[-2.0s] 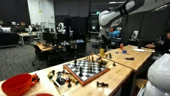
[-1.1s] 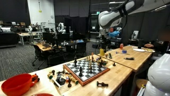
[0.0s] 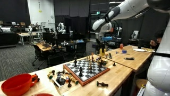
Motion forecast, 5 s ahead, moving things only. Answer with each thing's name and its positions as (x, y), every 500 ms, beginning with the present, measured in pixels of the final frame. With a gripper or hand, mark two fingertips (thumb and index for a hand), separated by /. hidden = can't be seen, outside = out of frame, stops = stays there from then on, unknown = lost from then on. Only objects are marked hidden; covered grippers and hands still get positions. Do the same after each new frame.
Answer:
light wooden pawn: (99, 63) (99, 63) (99, 63) (99, 63) (99, 63) (99, 63) (99, 63) (99, 63) (97, 61) (94, 58) (92, 55)
human hand: (152, 42)/(151, 43) (151, 43)/(149, 44) (150, 44)/(148, 45) (149, 44)/(148, 45) (146, 46)/(145, 45) (147, 46)/(145, 45) outside (149, 45)/(148, 44) (150, 45)/(149, 45) (151, 46)/(150, 45) (152, 47)/(151, 46)
gripper: (103, 53)/(99, 55) (102, 55)/(98, 56) (102, 57)/(98, 58) (102, 58)/(98, 59) (102, 59)/(98, 60) (101, 59)/(97, 61) (100, 61)/(98, 61) (99, 61)/(98, 62) (99, 58)/(98, 59) (96, 54)/(95, 54) (93, 53)/(92, 53)

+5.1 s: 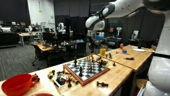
light wooden pawn: (92, 54) (92, 55) (88, 54) (85, 55) (85, 56) (85, 57) (86, 58) (85, 58) (85, 59) stops
gripper: (93, 53)/(92, 53) (93, 53)/(92, 54) (90, 52)/(89, 52) (86, 53)/(86, 53) (87, 54)/(86, 54) (86, 55)/(86, 55) (86, 56)/(86, 56) (87, 56)/(86, 57) (86, 57)/(86, 57) stops

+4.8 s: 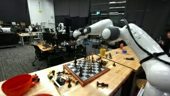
gripper: (86, 58)/(86, 58) (86, 57)/(85, 58) (86, 53)/(84, 54) (86, 47)/(84, 48) (89, 45)/(87, 46) (89, 46)/(88, 47) stops

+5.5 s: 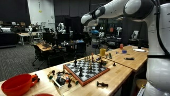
human hand: outside outside (148, 45)/(147, 44) (148, 44)/(147, 44) (148, 43)/(146, 44) (147, 44)/(145, 44) (145, 45)/(144, 45) (146, 44)/(145, 44) (148, 42)/(147, 42) (149, 43)/(148, 44) (150, 44)/(149, 45)
gripper: (90, 45)/(88, 47) (90, 45)/(88, 47) (90, 45)/(88, 47) (90, 44)/(87, 46) (95, 48)/(91, 50) (95, 49)/(91, 51) (94, 51)/(90, 53) (95, 55)/(89, 57) (94, 59)/(87, 61) (94, 60)/(87, 63) (93, 62)/(88, 64)

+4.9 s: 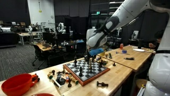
tall light wooden chess piece: (90, 65) (89, 62) (88, 59) (86, 55) (86, 52) (85, 49) (84, 48) (84, 49) (84, 50) (85, 51) (85, 53)
gripper: (93, 62)/(88, 64) (91, 63)/(89, 63) (90, 61)/(89, 62) (87, 54)/(86, 54) (86, 47)/(85, 48) (86, 47)/(85, 48) (84, 46)/(83, 46) (84, 47)/(83, 47) (84, 48)/(83, 48) (85, 49)/(84, 49) (85, 51)/(84, 51)

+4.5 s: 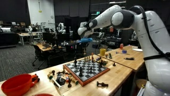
tall light wooden chess piece: (85, 51) (85, 53) (85, 54) (85, 55) (85, 55) (85, 56) stops
gripper: (85, 49)/(84, 49) (85, 51)/(84, 51) (85, 52)/(84, 52) (85, 53)/(84, 53) (85, 53)/(84, 53) (85, 54)/(84, 54) (86, 54)/(85, 54) (86, 55)/(85, 55) (85, 55)/(85, 55) stops

